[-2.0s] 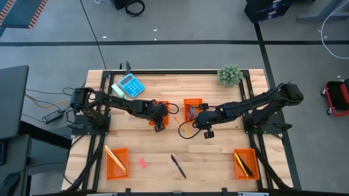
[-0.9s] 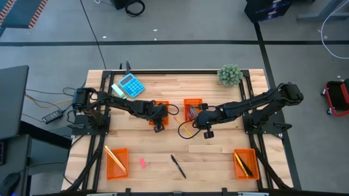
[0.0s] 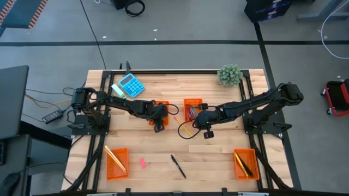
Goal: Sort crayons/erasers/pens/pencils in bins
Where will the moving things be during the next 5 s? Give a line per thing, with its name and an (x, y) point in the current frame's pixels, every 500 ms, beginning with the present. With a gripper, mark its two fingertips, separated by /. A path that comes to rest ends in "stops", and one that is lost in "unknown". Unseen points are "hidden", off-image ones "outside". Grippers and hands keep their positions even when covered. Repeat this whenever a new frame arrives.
robot's left gripper: (160, 115)/(162, 121) (160, 114)/(162, 122) (161, 114)/(162, 120) (161, 115)/(162, 119) (157, 113)/(157, 118) (155, 123)/(154, 126) (150, 147)/(151, 150) (159, 123)/(159, 125) (165, 116)/(165, 117) (163, 114)/(163, 115) (161, 124)/(161, 125)
robot's right gripper: (197, 125)/(196, 121) (197, 125)/(196, 121) (197, 125)/(196, 121) (196, 125)/(195, 121) (195, 125)/(195, 121) (196, 125)/(196, 121) (196, 125)/(196, 121) (197, 124)/(196, 120) (199, 129)/(199, 125) (202, 144)/(201, 140) (188, 148)/(187, 145)

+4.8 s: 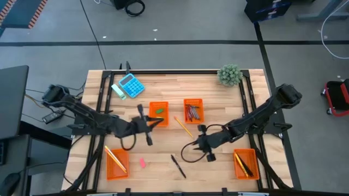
yellow pencil with pink eraser cap: (184, 127) (184, 127) (184, 127) (184, 127) (184, 127) (183, 128) (184, 135) (189, 138) (188, 134) (188, 131) (188, 129)
robot's left gripper: (164, 120)/(164, 121) (161, 125)/(161, 126) (158, 133)/(158, 134) (157, 132)/(158, 134) (157, 130)/(157, 132) (157, 130)/(157, 133) (157, 130)/(157, 133) (157, 131)/(158, 133) (157, 131)/(158, 133) (163, 127)/(163, 130) (171, 122)/(171, 130)
robot's right gripper: (194, 148)/(193, 145) (186, 140)/(186, 136) (191, 141)/(191, 138) (190, 135)/(191, 132) (190, 135)/(190, 132) (190, 136)/(190, 133) (192, 137)/(192, 136) (194, 140)/(194, 140) (194, 134)/(194, 133) (197, 127)/(197, 126) (198, 131)/(198, 129)

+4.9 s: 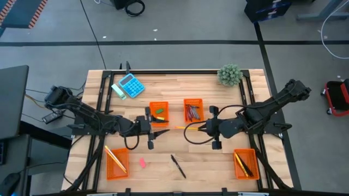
yellow pencil with pink eraser cap: (187, 128) (191, 134) (194, 140) (204, 150) (214, 160) (219, 164) (223, 166) stops
robot's left gripper: (169, 122)/(169, 130) (176, 120)/(176, 129) (178, 120)/(179, 127) (178, 123)/(178, 127) (177, 124)/(177, 129) stops
robot's right gripper: (199, 131)/(199, 130) (197, 130)/(197, 129) (198, 130)/(198, 129) (206, 135)/(206, 134) (216, 157)/(213, 153) (218, 161)/(214, 157) (224, 168)/(221, 163) (222, 170)/(219, 165) (222, 171)/(219, 166) (223, 169)/(220, 164) (221, 167)/(219, 164)

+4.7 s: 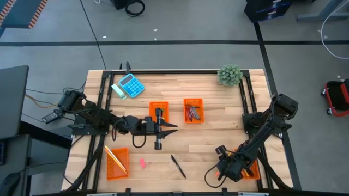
yellow pencil with pink eraser cap: (224, 166) (221, 165) (219, 164) (214, 151) (201, 146) (195, 141) (193, 140) (193, 139) stops
robot's left gripper: (177, 126)/(178, 130) (177, 126)/(178, 130) (177, 126)/(178, 130) (175, 140)/(174, 143) (175, 137)/(175, 141) (185, 138)/(184, 147) (188, 144)/(187, 151) (188, 145)/(187, 151) (189, 143)/(189, 150) (190, 142)/(189, 148) (190, 140)/(190, 144)
robot's right gripper: (222, 168)/(220, 163) (221, 167)/(220, 165) (219, 166)/(218, 165) (214, 159)/(213, 158) (202, 148)/(202, 147) (192, 142)/(191, 141) (192, 143)/(191, 142) (191, 141)/(191, 140) stops

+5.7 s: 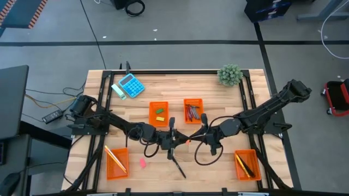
yellow pencil with pink eraser cap: (191, 137) (166, 137) (142, 141) (127, 147) (123, 150) (122, 156) (121, 162) (121, 166) stops
robot's left gripper: (190, 140)/(190, 142) (174, 129)/(174, 130) (151, 136)/(151, 136) (130, 141)/(131, 142) (128, 144)/(129, 144) (128, 150)/(129, 151) (127, 157)/(128, 158) (124, 159)/(125, 161) (121, 161)/(123, 164) (122, 160)/(126, 164) (151, 161)/(151, 164)
robot's right gripper: (190, 139)/(189, 138) (193, 136)/(192, 130) (208, 143)/(206, 137) (210, 146)/(208, 140) (210, 146)/(208, 140) (211, 145)/(209, 139) (212, 145)/(210, 139) (212, 145)/(210, 139) (212, 145)/(210, 139) (212, 145)/(210, 139) (215, 143)/(213, 138)

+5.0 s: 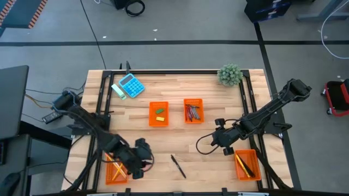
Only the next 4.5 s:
robot's left gripper: (151, 161)/(151, 164) (145, 159)/(143, 162) (147, 158)/(142, 164) (147, 158)/(138, 163) (146, 159)/(140, 164) (144, 161)/(140, 166) (145, 161)/(143, 164) (148, 157)/(147, 161) (161, 148)/(160, 151) (159, 121)/(158, 123)

